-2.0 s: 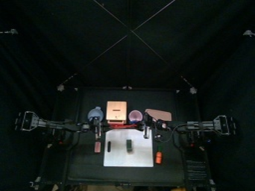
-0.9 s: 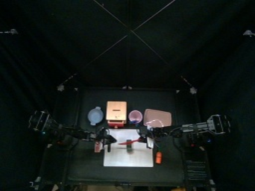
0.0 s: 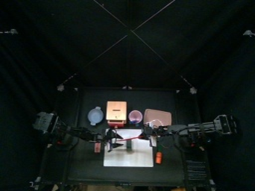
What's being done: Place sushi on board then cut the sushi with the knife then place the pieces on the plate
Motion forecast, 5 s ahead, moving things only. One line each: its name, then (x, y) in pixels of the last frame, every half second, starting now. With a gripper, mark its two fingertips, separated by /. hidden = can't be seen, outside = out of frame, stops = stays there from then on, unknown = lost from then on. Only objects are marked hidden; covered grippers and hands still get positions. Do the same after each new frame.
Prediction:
right gripper: (138, 138)/(138, 136) (139, 138)/(138, 136) (138, 138)/(138, 136) (139, 138)/(138, 137) (139, 139)/(138, 137) (140, 141)/(140, 139) (141, 142)/(141, 140) stops

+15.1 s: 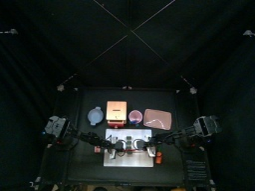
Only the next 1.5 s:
red plastic knife: (131, 150) (136, 148) (140, 147) (143, 146)
left gripper: (124, 151)/(124, 150) (126, 147)/(126, 143) (127, 142)/(128, 137) (127, 140)/(129, 133)
right gripper: (141, 150)/(141, 149) (146, 148)/(145, 147) (151, 146)/(150, 145) (153, 145)/(153, 143)

